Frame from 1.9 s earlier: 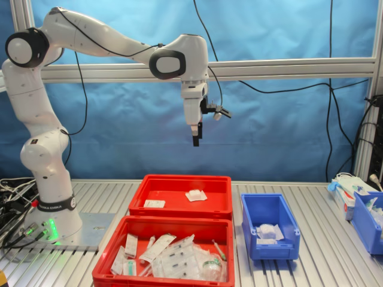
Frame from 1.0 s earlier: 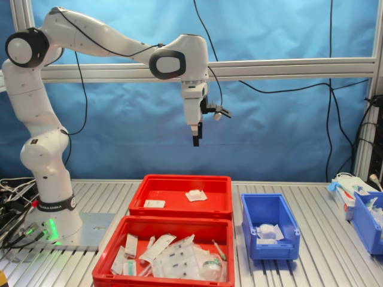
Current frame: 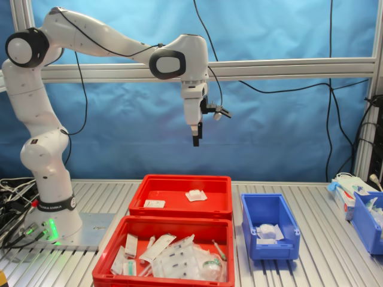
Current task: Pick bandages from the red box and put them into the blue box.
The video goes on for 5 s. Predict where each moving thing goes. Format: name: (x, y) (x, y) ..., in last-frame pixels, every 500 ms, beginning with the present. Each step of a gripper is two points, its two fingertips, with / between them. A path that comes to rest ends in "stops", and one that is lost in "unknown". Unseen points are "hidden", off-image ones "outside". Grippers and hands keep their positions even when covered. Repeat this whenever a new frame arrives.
gripper: (197, 142)/(200, 135) (197, 142)/(200, 135) (197, 142)/(200, 135) (197, 142)/(200, 135) (197, 142)/(200, 135) (192, 143)/(195, 136) (185, 144)/(186, 138) (185, 147)/(183, 142) (191, 155)/(188, 149) (195, 169)/(191, 163) (202, 176)/(197, 169)

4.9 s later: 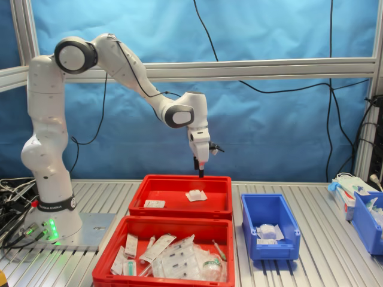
white wrapped bandage packet: (196, 196) (196, 196) (196, 196) (196, 196) (196, 196) (196, 196) (196, 196) (197, 197) (198, 197) (199, 198) (209, 186)
gripper: (201, 174)/(197, 167) (198, 181)/(192, 174) (195, 183)/(189, 176) (197, 191)/(191, 183) (199, 192)/(192, 184) (202, 195)/(196, 187) (201, 199)/(195, 191) (201, 199)/(195, 192) (200, 198)/(197, 193) (200, 197)/(199, 195) (205, 191)/(204, 190)

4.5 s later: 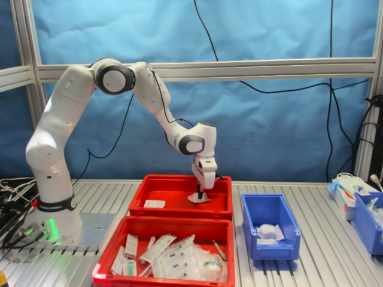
white wrapped bandage packet: (199, 198) (209, 186) (220, 173) (233, 163) (254, 160) (265, 167) (271, 196) (271, 224) (269, 233) stops
gripper: (200, 197)/(199, 195) (205, 191)/(204, 190) (216, 171)/(216, 170) (232, 158)/(232, 157) (255, 149)/(255, 148) (264, 166)/(264, 165) (268, 167)/(268, 166) (271, 165)/(270, 162) (271, 166)/(270, 162) (269, 163)/(269, 158) (255, 156)/(256, 149)

